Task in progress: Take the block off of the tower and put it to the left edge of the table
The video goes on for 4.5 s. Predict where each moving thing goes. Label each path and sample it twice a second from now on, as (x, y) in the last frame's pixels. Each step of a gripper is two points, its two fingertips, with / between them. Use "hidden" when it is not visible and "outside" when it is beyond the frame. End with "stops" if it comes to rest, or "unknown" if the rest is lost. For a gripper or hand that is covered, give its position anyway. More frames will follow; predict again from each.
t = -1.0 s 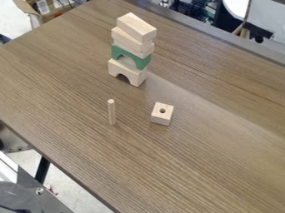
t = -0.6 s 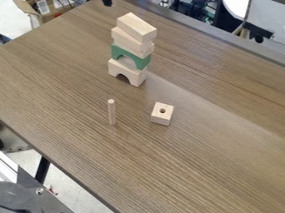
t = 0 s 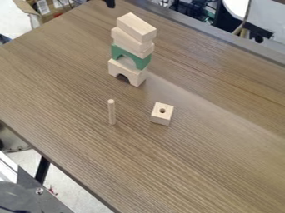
rectangular wooden block: (137, 28) (137, 28) (137, 28) (137, 27) (139, 26) (139, 21) (130, 0) (93, 4) (63, 22) (43, 39)
black robot gripper: (112, 8)/(143, 0) (114, 14)/(145, 2) (115, 22)/(147, 9) (120, 27)/(148, 16) (127, 27)/(146, 19) (128, 20)/(147, 14) (119, 0)/(138, 0) (82, 4)/(100, 3) (53, 23)/(69, 17) (34, 40)/(48, 32)

